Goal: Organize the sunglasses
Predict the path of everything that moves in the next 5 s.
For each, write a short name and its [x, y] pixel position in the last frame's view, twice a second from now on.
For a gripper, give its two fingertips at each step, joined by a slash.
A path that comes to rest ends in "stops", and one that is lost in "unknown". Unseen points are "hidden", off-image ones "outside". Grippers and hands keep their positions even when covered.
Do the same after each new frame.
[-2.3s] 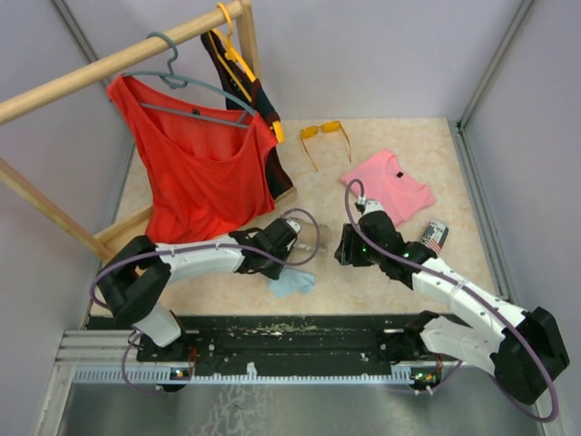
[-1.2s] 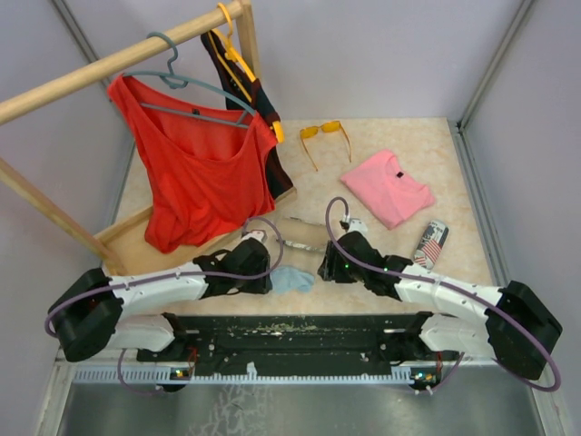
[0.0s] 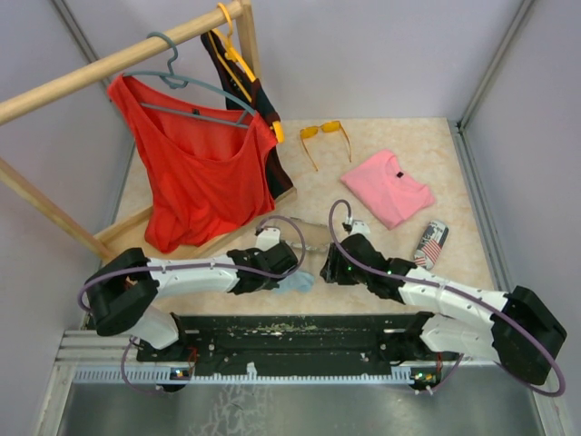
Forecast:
robot's right gripper: [322, 272]/[334, 272] [319, 274]/[332, 275] [309, 279]/[319, 281] [305, 282]/[314, 287] [306, 276]/[314, 283] [304, 274]/[311, 280] [302, 269]/[309, 276] [305, 265]/[312, 272] [295, 271]/[302, 278] [294, 273]/[301, 279] [300, 274]/[303, 276]

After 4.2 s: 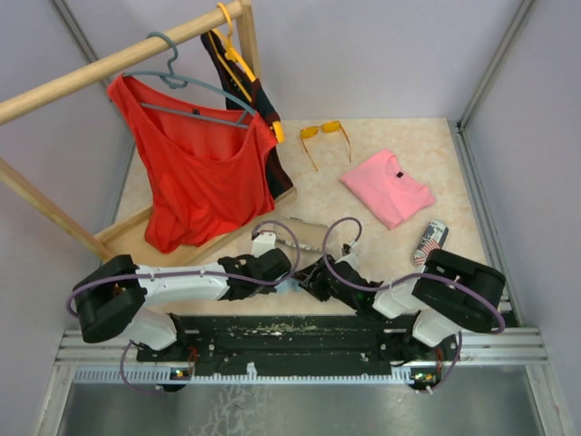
light blue cleaning cloth: [289, 282] [289, 282] [289, 282] [285, 283] [283, 284] [281, 285] [277, 287] stops
robot's left gripper: [269, 283]/[269, 283] [269, 283]/[269, 283] [269, 283]/[269, 283] [266, 287]/[266, 287] [264, 285]/[264, 285] [257, 287]/[257, 287] [251, 287]/[251, 287] stops
robot's right gripper: [293, 274]/[300, 282] [296, 272]/[301, 277] [300, 275]/[303, 276] [298, 285]/[301, 286] [301, 280]/[311, 285] [300, 278]/[310, 282] [290, 278]/[300, 283] [291, 277]/[300, 281] [289, 279]/[298, 282] [286, 276]/[295, 278] [285, 276]/[294, 279]

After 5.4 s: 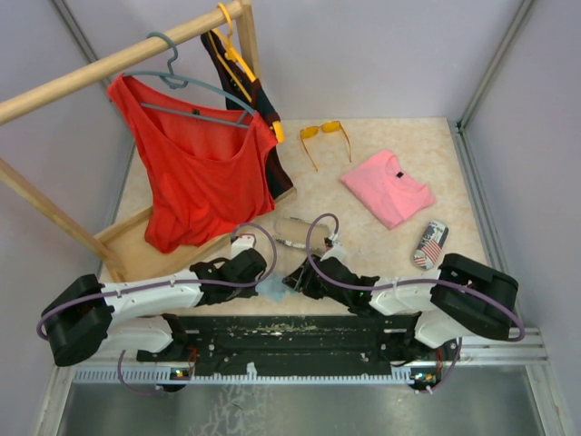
robot's left gripper: [252, 286]/[252, 286] [252, 286]/[252, 286] [252, 286]/[252, 286] [252, 286]/[252, 286] [252, 286]/[252, 286] [252, 286]/[252, 286] [252, 286]/[252, 286] [256, 288]/[256, 288] [263, 282]/[263, 282] stops

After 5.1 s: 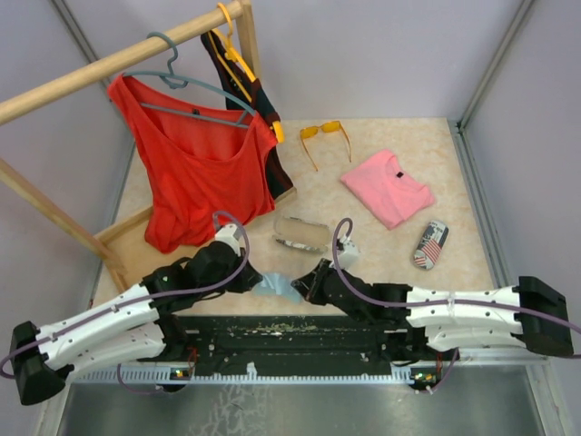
light blue cleaning cloth: [277, 286] [279, 295] [286, 291] [288, 287] stops
robot's left gripper: [261, 277]/[261, 277] [260, 287]/[260, 287] [264, 290]/[264, 290] [266, 284]/[266, 284] [266, 281]/[266, 281] [266, 284]/[266, 284] [266, 285]/[266, 285] [264, 287]/[267, 287] [256, 279]/[266, 280] [251, 269]/[263, 269] [247, 259]/[259, 258]
robot's right gripper: [293, 282]/[294, 282] [297, 292]/[297, 292] [303, 280]/[303, 280] [305, 276]/[305, 276] [305, 282]/[305, 282] [305, 283]/[305, 283] [308, 286]/[309, 287] [309, 288]/[310, 288] [313, 287]/[320, 289] [333, 272]/[342, 273] [353, 251]/[362, 251]

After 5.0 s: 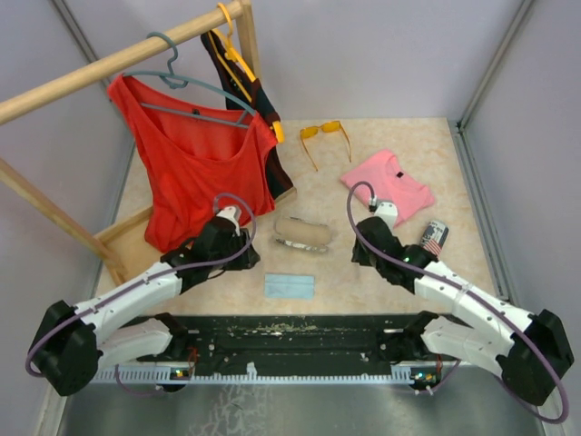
robot's left gripper: [247, 257]/[258, 257] [243, 248]/[255, 248] [238, 249]/[251, 248] [243, 250]/[256, 250] [254, 262]/[267, 262] [257, 272]/[268, 272] [260, 278]/[272, 279] [265, 275]/[276, 276] [267, 275]/[272, 276] stops
robot's right gripper: [355, 249]/[364, 250] [370, 230]/[379, 232] [365, 222]/[376, 223] [349, 225]/[359, 224] [319, 272]/[331, 269] [309, 280]/[321, 278] [307, 276]/[319, 274] [313, 278]/[324, 277] [314, 279]/[325, 278] [311, 279]/[322, 279] [307, 278]/[317, 278]

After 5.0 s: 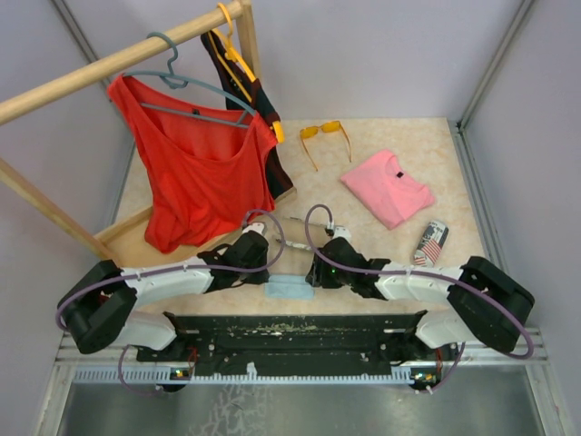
light blue cleaning cloth: [290, 286] [290, 286] [290, 286] [291, 284] [293, 272] [296, 255] [298, 242] [300, 239] [301, 236] stops
robot's left gripper: [267, 276]/[267, 276] [267, 276]/[267, 276] [268, 276]/[268, 276] [267, 277]/[267, 277] [272, 259]/[272, 259] [276, 241]/[276, 241] [280, 225]/[280, 225] [282, 223]/[282, 223] stops
robot's right gripper: [307, 278]/[317, 278] [305, 278]/[312, 278] [311, 279]/[311, 279] [311, 273]/[312, 273] [314, 266]/[314, 266] [317, 249]/[317, 249] [320, 235]/[321, 235] [322, 235]/[323, 235] [323, 232]/[323, 232] stops

